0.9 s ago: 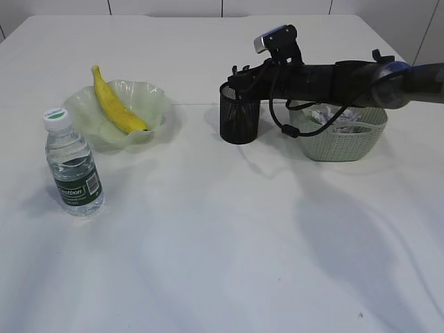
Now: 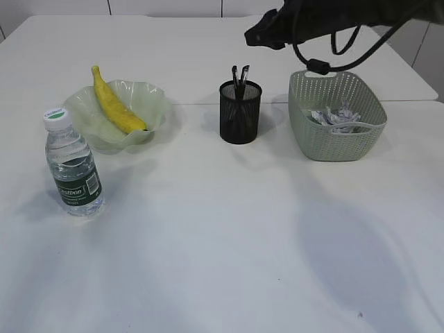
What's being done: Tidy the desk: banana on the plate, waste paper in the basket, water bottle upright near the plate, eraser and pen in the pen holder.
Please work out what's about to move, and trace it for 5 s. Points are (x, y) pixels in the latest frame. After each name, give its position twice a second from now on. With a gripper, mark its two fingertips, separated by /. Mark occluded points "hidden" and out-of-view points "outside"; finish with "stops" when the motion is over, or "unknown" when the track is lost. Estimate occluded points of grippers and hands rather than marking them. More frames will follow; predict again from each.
robot's right gripper: (249, 40)/(257, 37) (329, 81)/(341, 80) (352, 70)/(366, 68) (388, 118)/(403, 115) (425, 132)/(442, 129) outside outside stops

